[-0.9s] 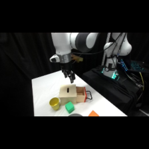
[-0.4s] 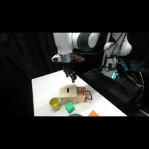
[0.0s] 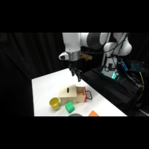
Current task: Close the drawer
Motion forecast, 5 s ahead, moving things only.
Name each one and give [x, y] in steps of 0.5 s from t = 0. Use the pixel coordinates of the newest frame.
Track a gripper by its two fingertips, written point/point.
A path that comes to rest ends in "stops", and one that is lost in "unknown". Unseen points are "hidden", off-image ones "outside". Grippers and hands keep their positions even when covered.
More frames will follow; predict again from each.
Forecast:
wooden drawer with red front: [80, 94] [80, 94] [80, 94] [80, 94] [80, 94] [80, 94] [80, 94] [79, 94] [78, 94] [77, 95] [75, 96]
wooden box with slot: [68, 94] [68, 94] [68, 94] [68, 94] [68, 94] [68, 94] [68, 94] [67, 94] [67, 95] [65, 95] [63, 96]
yellow cup: [55, 104] [55, 104] [55, 104] [55, 104] [55, 104] [55, 104] [55, 104] [55, 104] [54, 104] [53, 104] [50, 106]
green cube: [70, 107] [70, 107] [70, 107] [70, 107] [70, 107] [70, 107] [70, 107] [69, 107] [69, 108] [68, 108] [66, 109]
orange block: [94, 116] [94, 116] [94, 116] [94, 116] [94, 116] [94, 116] [94, 116] [93, 116] [93, 116] [92, 116] [91, 116]
black robot gripper: [73, 76]/[79, 81] [81, 79]/[88, 85] [87, 82]/[93, 89] [89, 85]/[95, 92] [88, 87]/[94, 95] [87, 88]/[92, 95] [87, 89]/[91, 96] [86, 89]/[89, 97] [85, 90]/[88, 97] [84, 91]/[86, 98] [81, 92]/[83, 99]

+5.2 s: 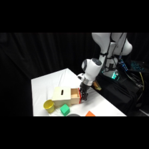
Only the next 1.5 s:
wooden drawer with red front: [74, 96] [72, 96] [68, 96] [65, 97]
black robot gripper: [80, 93]/[82, 99] [78, 93]/[79, 99] [74, 94]/[75, 100] [71, 94]/[72, 100]

